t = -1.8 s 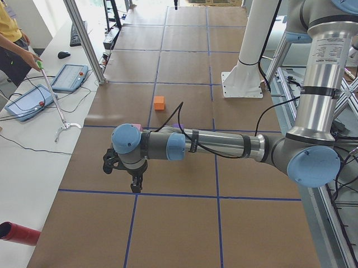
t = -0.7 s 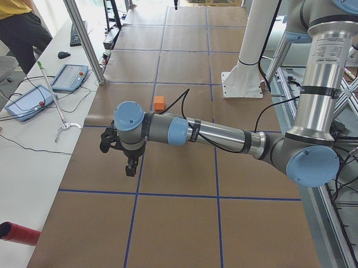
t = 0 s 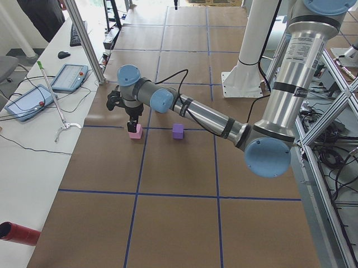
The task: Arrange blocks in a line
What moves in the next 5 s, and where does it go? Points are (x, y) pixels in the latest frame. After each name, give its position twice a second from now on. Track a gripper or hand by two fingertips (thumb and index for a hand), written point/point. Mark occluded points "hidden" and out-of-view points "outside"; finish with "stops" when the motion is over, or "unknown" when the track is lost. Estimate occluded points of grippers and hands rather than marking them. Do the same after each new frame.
orange block: hidden hidden (159, 103) (159, 103) (159, 103) (159, 103) (159, 103) (159, 102) (157, 99) (155, 97) (150, 102)
robot's left gripper: (135, 132)/(140, 117) (143, 110)/(148, 97) (156, 102)/(160, 90) (163, 102)/(164, 91) (161, 104)/(162, 94) (159, 105)/(160, 95) (158, 106)/(159, 96) (158, 108)/(159, 99) (159, 109)/(160, 101) (156, 102)/(157, 97) (149, 109)/(150, 103)

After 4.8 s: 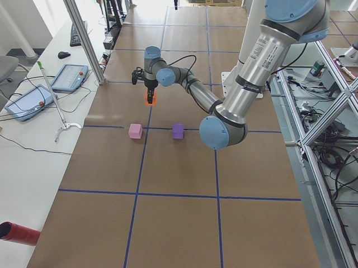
orange block: (150, 98) (150, 112) (149, 125) (151, 131) (155, 130) stops
hand on the left: outside outside (42, 6)/(39, 8) (26, 14)/(23, 17) (12, 21)/(10, 24) outside outside outside outside outside outside
hand on the right: outside outside outside (56, 23)/(60, 25) (46, 26)/(50, 27) (35, 32)/(39, 34) (37, 41)/(41, 43) (27, 49)/(31, 52) (17, 56)/(20, 61) (12, 60)/(12, 65) outside
robot's left gripper: (151, 104)/(152, 97) (150, 123)/(152, 116) (149, 134)/(150, 127) (150, 137)/(151, 130) (155, 135)/(157, 128) (156, 135)/(157, 128) (156, 136)/(157, 129) (157, 138)/(158, 130) (156, 139)/(158, 127) (151, 134)/(153, 122) (147, 127)/(149, 114)

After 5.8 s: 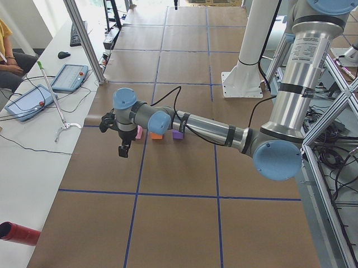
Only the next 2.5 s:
hand on the left: (22, 70)/(22, 74) (31, 64)/(30, 69) (37, 56)/(37, 61) (41, 59)/(41, 68) (43, 60)/(43, 71) (44, 60)/(43, 71)
robot's left gripper: (126, 156)/(133, 141) (124, 180)/(132, 161) (126, 184)/(137, 165) (129, 196)/(140, 176) (133, 196)/(139, 174) (135, 196)/(139, 174)

